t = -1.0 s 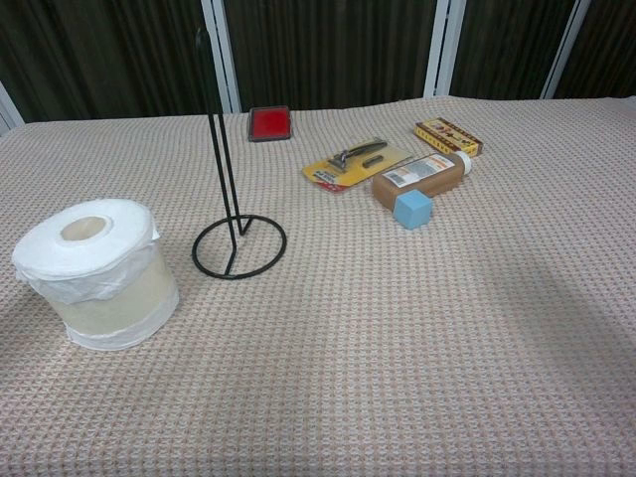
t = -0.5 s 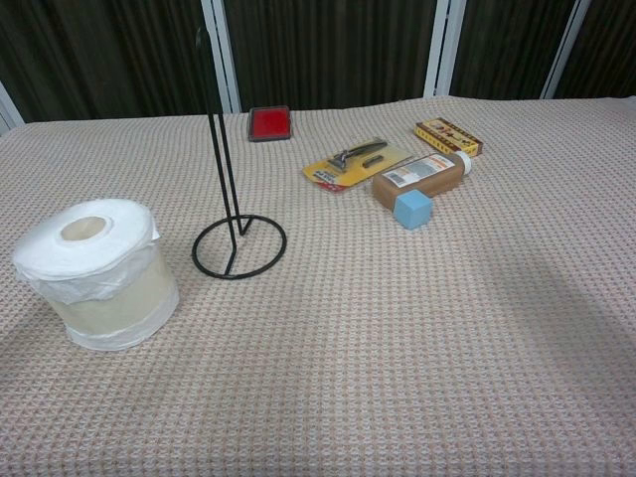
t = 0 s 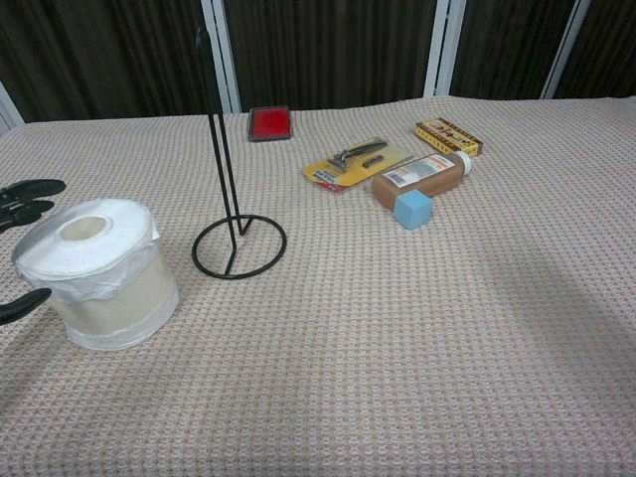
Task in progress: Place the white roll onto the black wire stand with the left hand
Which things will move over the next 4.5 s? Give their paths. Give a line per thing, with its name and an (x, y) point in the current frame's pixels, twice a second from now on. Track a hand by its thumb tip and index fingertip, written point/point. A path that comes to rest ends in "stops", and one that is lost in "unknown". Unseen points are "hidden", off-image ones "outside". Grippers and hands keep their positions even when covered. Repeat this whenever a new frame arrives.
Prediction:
white paper roll: (101, 273) (102, 270) (99, 258) (59, 155) (48, 0) (112, 0) (157, 0) (177, 0) (199, 24) (231, 210)
left robot hand: (50, 291)/(65, 185) (78, 294)/(85, 197) (84, 261)/(87, 197) (42, 203)/(32, 129) outside outside outside outside (161, 0)/(159, 0) (129, 0)/(134, 0)

